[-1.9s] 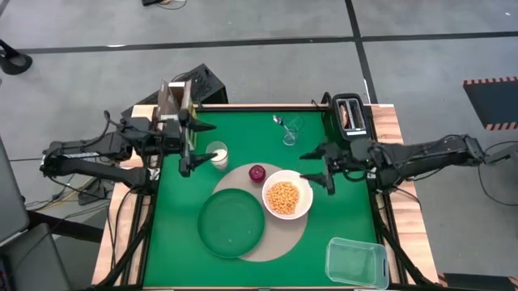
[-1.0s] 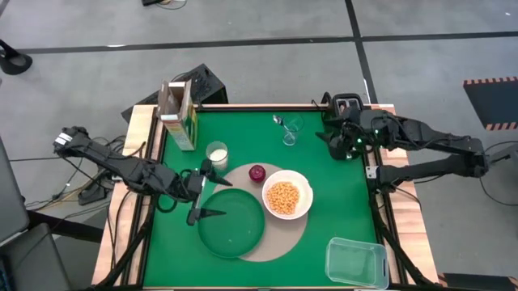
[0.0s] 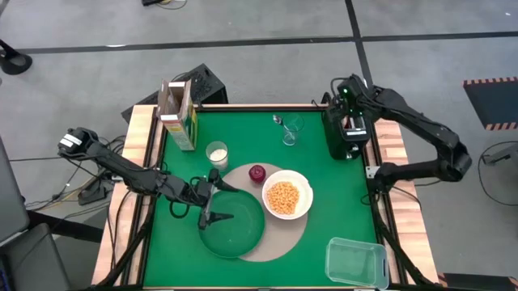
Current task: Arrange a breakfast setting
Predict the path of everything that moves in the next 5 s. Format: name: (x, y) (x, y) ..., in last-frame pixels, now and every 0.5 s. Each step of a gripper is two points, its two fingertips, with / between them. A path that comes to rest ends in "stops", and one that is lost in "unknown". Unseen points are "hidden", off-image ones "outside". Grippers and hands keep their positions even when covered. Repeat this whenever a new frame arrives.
robot's right gripper: (336, 110)/(349, 106) (338, 112)/(348, 109) (340, 112)/(347, 110) (339, 113)/(347, 111) (341, 113)/(344, 112) (342, 113)/(344, 112) (342, 112)/(344, 112) (343, 109)/(344, 108) (346, 103)/(348, 102) stops

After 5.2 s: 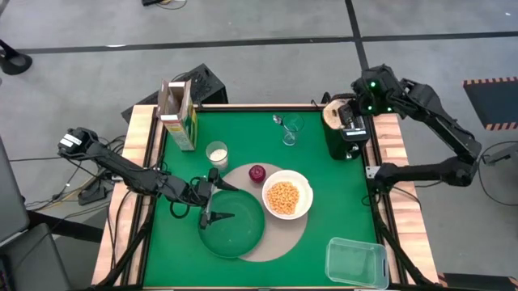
bagel half: (336, 114) (312, 138) (280, 172) (253, 200) (236, 218) (228, 227) stops
robot's left gripper: (238, 191)/(234, 215) (237, 192)/(234, 216) (236, 195)/(233, 219) (230, 206)/(225, 231) (216, 217)/(209, 243) stops
robot's right gripper: (341, 108)/(342, 107) (318, 130)/(319, 129) (283, 165)/(284, 163) (255, 195)/(256, 193) (236, 211)/(237, 210) (226, 222)/(226, 221) (227, 220)/(227, 219) (227, 218)/(228, 215) (226, 220)/(228, 213) (225, 220)/(228, 210) (231, 216)/(233, 205)

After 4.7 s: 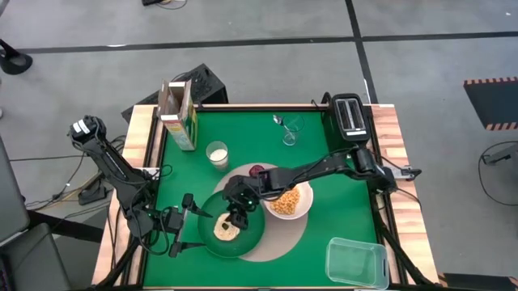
robot's left gripper: (212, 218)/(206, 244) (212, 218)/(206, 244) (212, 218)/(207, 244) (212, 216)/(207, 242) (212, 216)/(207, 242) (213, 214)/(208, 240) (217, 204)/(216, 229) stops
robot's right gripper: (226, 221)/(227, 210) (237, 210)/(239, 200) (243, 199)/(244, 191) (248, 194)/(249, 185) (252, 190)/(253, 181) (273, 189)/(275, 180) (286, 175)/(290, 167) (274, 160)/(278, 151) (277, 132)/(282, 124) (278, 124)/(283, 117) (279, 117)/(284, 111)

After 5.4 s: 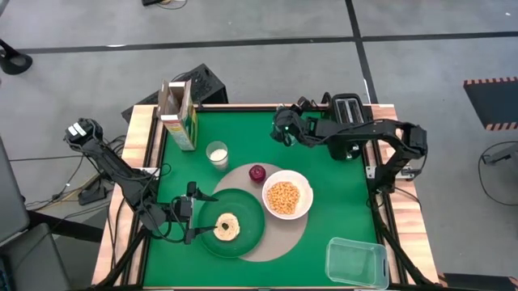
robot's left gripper: (218, 201)/(217, 226) (218, 201)/(217, 226) (218, 201)/(217, 226) (218, 201)/(217, 226) (209, 197)/(208, 222) stops
robot's right gripper: (280, 115)/(286, 108) (274, 122)/(279, 114) (269, 130)/(273, 122) (270, 121)/(275, 113) (273, 113)/(279, 105) (272, 117)/(284, 106) (275, 112)/(287, 102) (274, 116)/(286, 106) (271, 122)/(281, 113) (274, 117)/(280, 111) (277, 116)/(278, 115)

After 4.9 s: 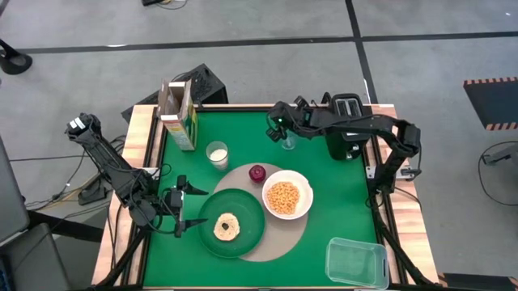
spoon with light blue handle: (284, 127) (284, 131) (284, 130) (287, 131) (298, 134) (318, 151) (328, 176) (324, 190) (321, 200) (316, 208) (316, 209)
clear glass: (290, 134) (287, 141) (287, 139) (287, 142) stops
robot's right gripper: (278, 116)/(279, 115) (277, 118)/(278, 117) (272, 116)/(272, 115) (272, 113)/(273, 112) (292, 109)/(293, 108) (321, 128)/(322, 127) (328, 152)/(328, 151) (324, 167)/(324, 167) (319, 179)/(320, 178) (316, 186)/(316, 186) (315, 186)/(316, 186)

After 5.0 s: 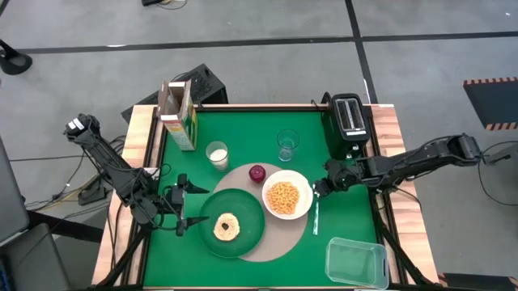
robot's left gripper: (209, 193)/(209, 217) (209, 193)/(209, 217) (209, 193)/(209, 217) (209, 193)/(209, 217) (209, 193)/(209, 217) (210, 194)/(209, 219) (210, 194)/(209, 219) (210, 195)/(209, 219) (215, 191)/(214, 215) (227, 164)/(228, 181) (227, 159)/(227, 161)
robot's right gripper: (315, 186)/(316, 186) (312, 188)/(312, 188) (308, 189)/(310, 188) (309, 189)/(311, 188) (308, 190)/(312, 187) (310, 190)/(314, 187) (310, 189)/(315, 186) (317, 184)/(322, 181) (308, 172)/(310, 167) (295, 162)/(296, 155) (299, 143)/(299, 143)

